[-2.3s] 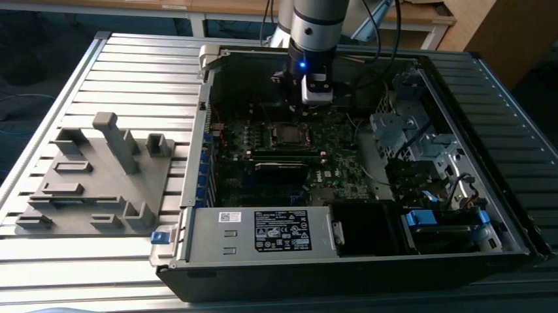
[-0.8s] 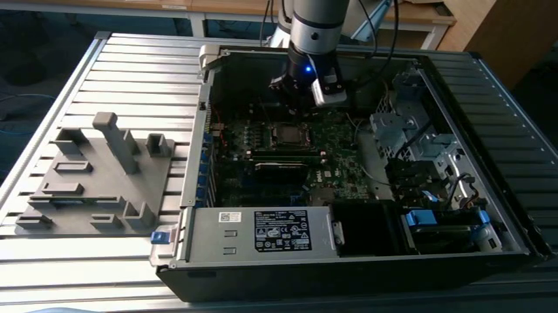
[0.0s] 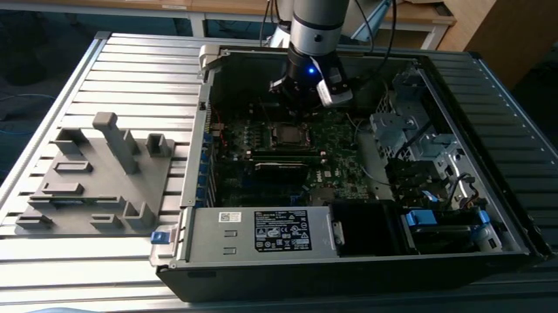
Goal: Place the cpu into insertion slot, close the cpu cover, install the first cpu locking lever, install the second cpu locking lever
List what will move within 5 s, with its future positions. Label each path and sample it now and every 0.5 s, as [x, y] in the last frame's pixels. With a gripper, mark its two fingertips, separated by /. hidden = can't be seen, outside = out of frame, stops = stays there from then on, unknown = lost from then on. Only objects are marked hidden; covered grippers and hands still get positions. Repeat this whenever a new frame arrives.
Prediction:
gripper: [299, 125]/[299, 125] [299, 126]/[299, 126] [298, 126]/[298, 126] [294, 127]/[294, 127] [289, 128]/[289, 128] [283, 129]/[283, 129] [281, 131]/[281, 131] [280, 131]/[280, 131] stops

